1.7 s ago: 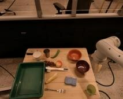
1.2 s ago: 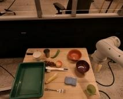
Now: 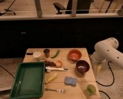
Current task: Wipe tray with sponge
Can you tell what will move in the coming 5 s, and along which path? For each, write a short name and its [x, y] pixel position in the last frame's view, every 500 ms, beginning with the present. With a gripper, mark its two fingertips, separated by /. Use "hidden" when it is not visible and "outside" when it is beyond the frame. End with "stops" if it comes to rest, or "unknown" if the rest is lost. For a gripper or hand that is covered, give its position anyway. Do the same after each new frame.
robot's right gripper: [95, 74]/[91, 60] [94, 76]/[89, 61] [92, 78]/[87, 63] [89, 80]/[84, 65] [85, 82]/[81, 67] [82, 83]/[78, 69] [80, 84]/[77, 70] [79, 85]/[76, 71] [78, 85]/[76, 71] [78, 85]/[76, 72] [77, 86]/[75, 73]

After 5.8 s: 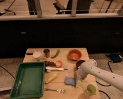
blue sponge: [71, 81] [71, 81] [71, 81] [71, 81] [71, 81] [71, 81] [69, 81] [68, 80] [67, 80] [66, 79] [65, 79]
robot's right gripper: [77, 87]/[75, 74] [77, 87]/[76, 74] [77, 87]/[76, 74] [77, 87]/[76, 74] [77, 87]/[75, 74] [76, 88]/[73, 75] [73, 89]/[70, 76] [71, 85]/[69, 79] [71, 82]/[70, 82] [72, 82]/[72, 81] [72, 81]/[72, 80]

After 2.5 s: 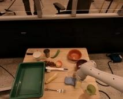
blue sponge: [71, 81] [69, 81] [68, 80] [67, 80] [66, 79] [65, 79] [64, 78] [63, 78] [62, 78] [60, 77] [59, 77]
robot's right gripper: [76, 88]/[73, 75] [73, 89]/[70, 76] [71, 85]/[69, 79] [71, 82]/[70, 82] [72, 82]/[72, 81] [72, 81]/[72, 80] [71, 81]/[71, 80] [70, 81]/[70, 80] [68, 80]/[68, 79] [65, 79]/[65, 78] [60, 78]/[60, 77]

